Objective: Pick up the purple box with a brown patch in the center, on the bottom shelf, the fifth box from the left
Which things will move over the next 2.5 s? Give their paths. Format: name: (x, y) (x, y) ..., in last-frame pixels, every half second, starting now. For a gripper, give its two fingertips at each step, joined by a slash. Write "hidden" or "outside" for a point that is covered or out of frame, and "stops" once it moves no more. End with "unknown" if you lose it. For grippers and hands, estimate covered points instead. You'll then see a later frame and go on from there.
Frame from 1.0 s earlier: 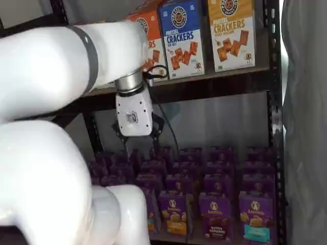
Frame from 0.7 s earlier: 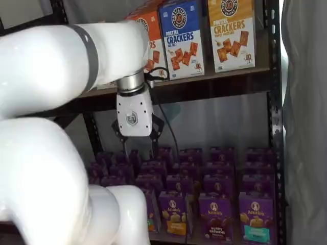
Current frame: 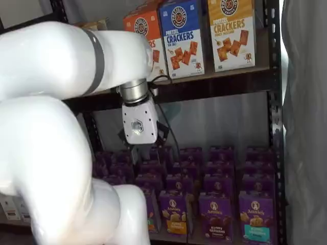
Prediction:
gripper: (137, 160)/(161, 159) (145, 172)/(168, 171) (155, 188)/(178, 188) (166, 201)/(188, 202) (175, 210)/(197, 210) (180, 210)/(201, 210)

